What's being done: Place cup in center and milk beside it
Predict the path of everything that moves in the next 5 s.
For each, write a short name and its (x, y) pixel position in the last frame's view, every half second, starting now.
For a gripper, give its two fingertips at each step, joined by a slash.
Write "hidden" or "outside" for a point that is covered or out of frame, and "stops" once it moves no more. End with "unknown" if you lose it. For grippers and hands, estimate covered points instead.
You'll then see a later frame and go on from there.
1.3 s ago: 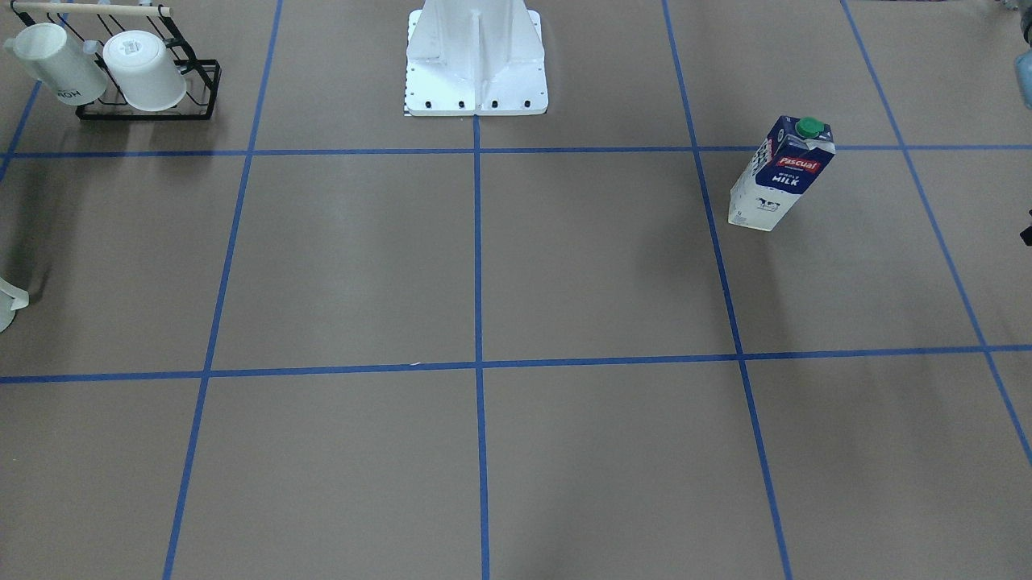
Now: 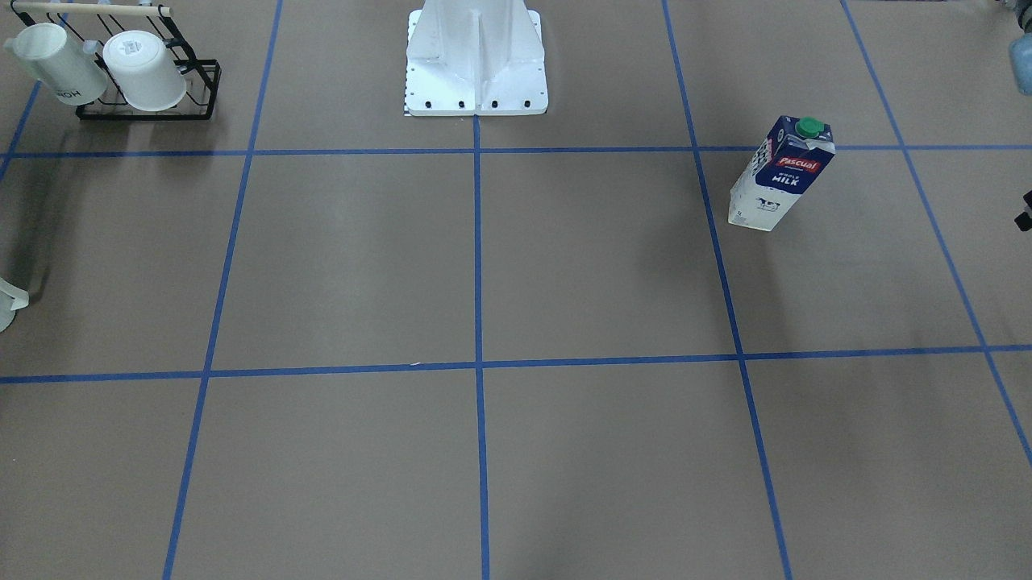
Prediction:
white mug: (2, 303) (2, 303) (2, 303) (2, 303) (2, 303) (17, 301) (103, 288) (189, 276) (275, 264) (346, 263) (417, 262)
robot's right gripper: outside outside outside outside outside outside outside outside (251, 266)/(248, 267) (405, 237)/(402, 238) (448, 254)/(445, 256)

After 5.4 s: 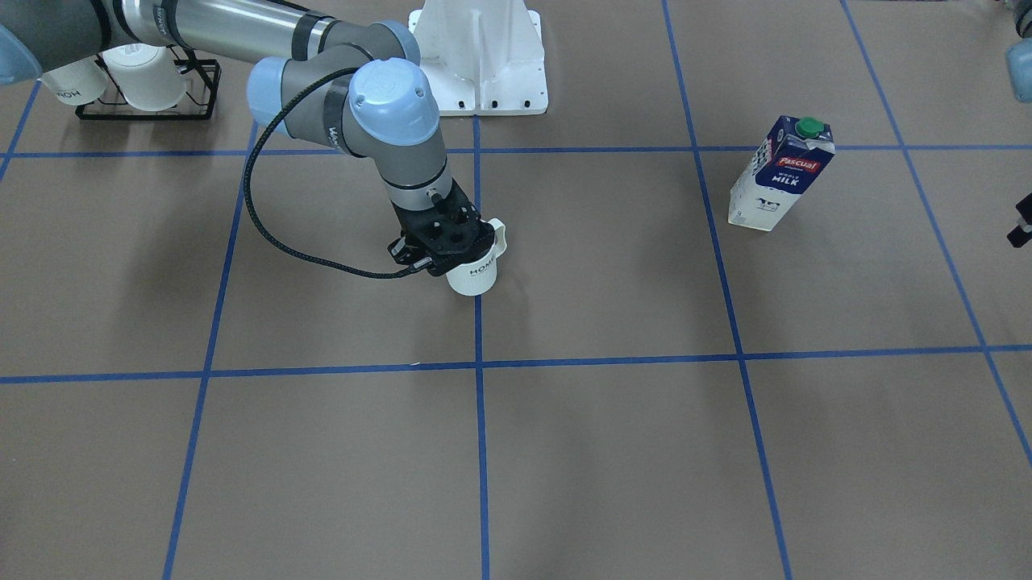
white mug: (472, 261) (474, 269) (479, 274) (486, 277) stops
robot's left gripper: outside/(1013, 245) outside/(1013, 244) outside/(1013, 244) outside/(1014, 247) outside/(1003, 245) (944, 213)/(890, 203) (871, 168)/(817, 160) (847, 151)/(790, 144) (856, 151)/(797, 142) (838, 148)/(780, 137) (839, 147)/(781, 137)
robot's right gripper: (448, 270)/(446, 272) (445, 279)/(443, 280) (455, 288)/(453, 289) (477, 281)/(460, 291) (487, 265)/(431, 295) (399, 266)/(336, 295) (293, 273)/(227, 294) (264, 279)/(197, 296) (202, 276)/(134, 292) (179, 275)/(110, 290) (169, 276)/(100, 290)

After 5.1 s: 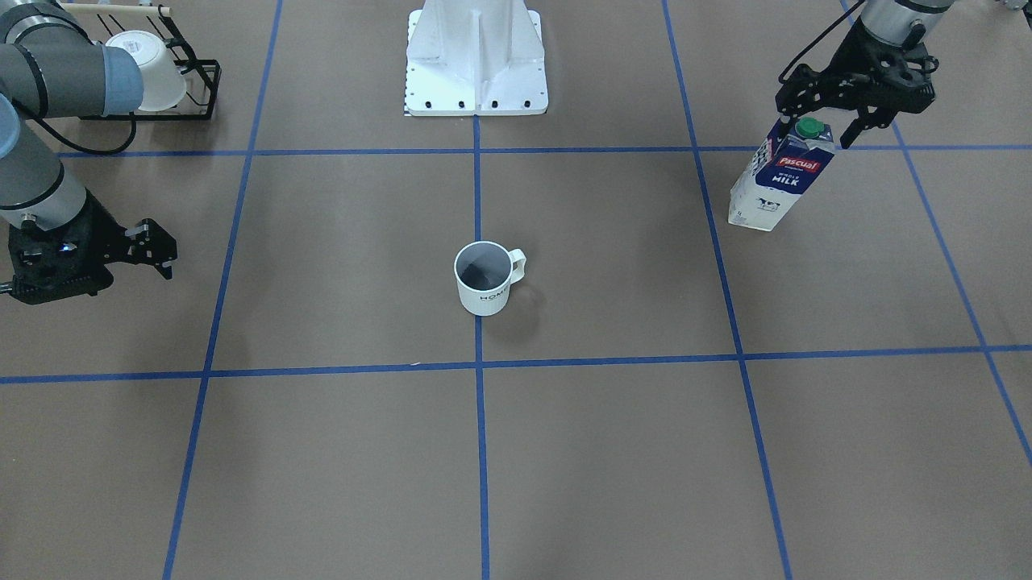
blue and white milk carton: (782, 172) (782, 172) (782, 173) (783, 173) (783, 174) (752, 190) (693, 228) (616, 280) (569, 305) (539, 313) (537, 314)
robot's left gripper: (839, 147)/(781, 138) (840, 153)/(782, 146) (835, 160)/(777, 153) (828, 166)/(775, 159) (818, 165)/(777, 160) (804, 166)/(764, 160) (727, 214)/(681, 213) (653, 271)/(603, 272) (587, 310)/(539, 313) (569, 312)/(522, 315) (570, 307)/(515, 311)
robot's right gripper: (168, 276)/(98, 290) (140, 275)/(69, 287) (128, 273)/(57, 284) (124, 273)/(53, 284) (124, 274)/(53, 284) (68, 265)/outside outside outside stops

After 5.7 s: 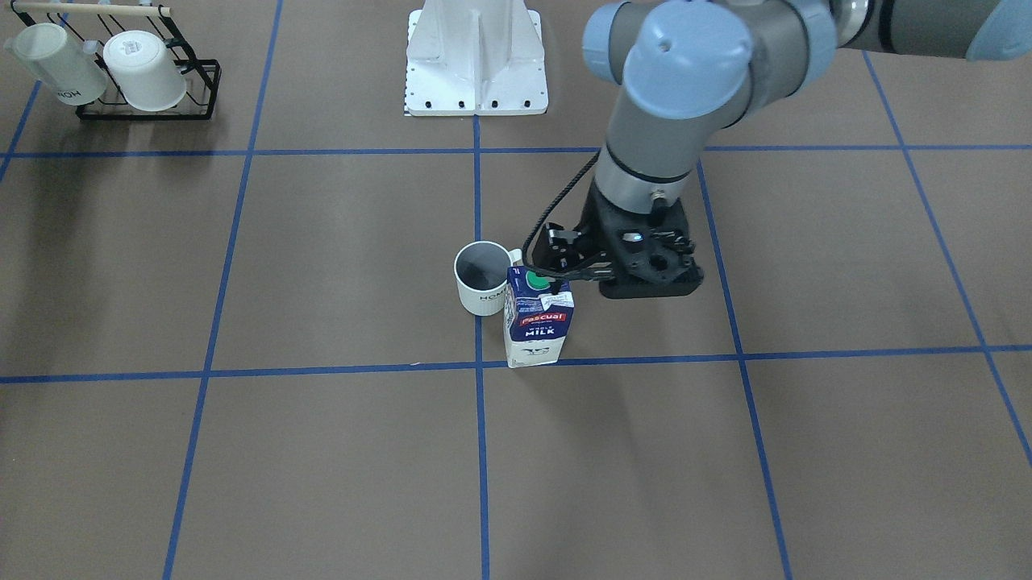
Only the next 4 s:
robot's left gripper: (628, 286)/(557, 288) (843, 275)/(769, 270) outside/(972, 238) outside outside outside outside outside outside

